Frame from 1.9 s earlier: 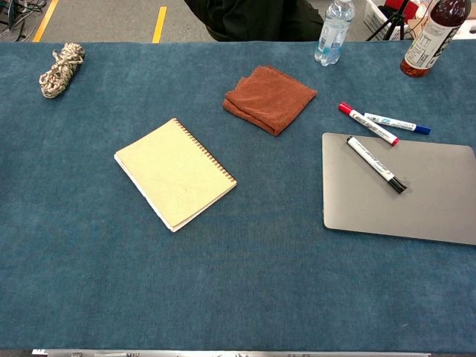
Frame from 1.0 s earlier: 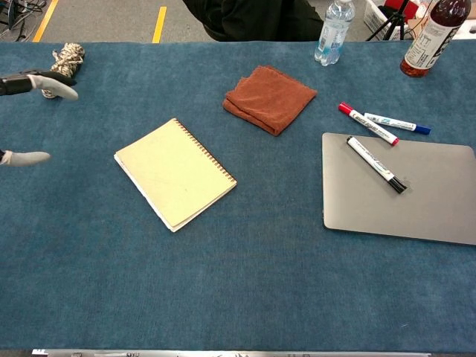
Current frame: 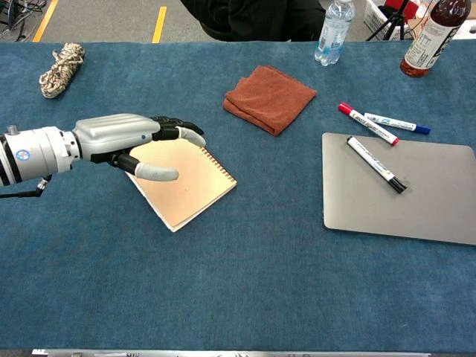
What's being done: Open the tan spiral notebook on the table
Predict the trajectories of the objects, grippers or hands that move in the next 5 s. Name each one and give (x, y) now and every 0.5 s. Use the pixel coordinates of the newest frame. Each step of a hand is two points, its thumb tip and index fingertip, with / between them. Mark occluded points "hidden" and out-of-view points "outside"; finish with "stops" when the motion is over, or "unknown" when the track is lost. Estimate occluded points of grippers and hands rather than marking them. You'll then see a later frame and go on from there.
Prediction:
tan spiral notebook: (175, 173) (175, 173) (175, 173) (175, 173) (149, 175) (130, 176) (130, 176) (130, 176) (130, 176) (130, 176) (143, 174)
white and black robot hand: (177, 176)/(204, 144) (209, 190)/(228, 158) (228, 196)/(239, 167) (229, 201)/(232, 177) (198, 210)/(204, 186) (170, 212)/(181, 187) (112, 187)/(152, 152) (94, 191)/(131, 157) (88, 195)/(124, 162) (92, 196)/(126, 164) (110, 197)/(143, 162)

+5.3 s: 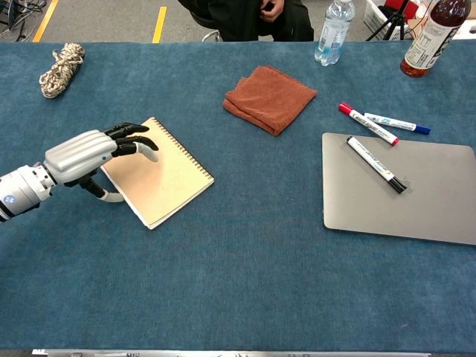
tan spiral notebook: (153, 172) (172, 158) (177, 155) (164, 155) (109, 153) (101, 154) (116, 159) (135, 168) (141, 173) stops
white and black robot hand: (123, 197)/(156, 160) (148, 175)/(171, 151) (160, 167)/(173, 162) (140, 160)/(152, 160) (75, 145)/(86, 148) (96, 142)/(105, 147) (146, 155)/(155, 164) (179, 184)/(207, 165) (153, 177)/(187, 132) (52, 144)/(67, 87) outside

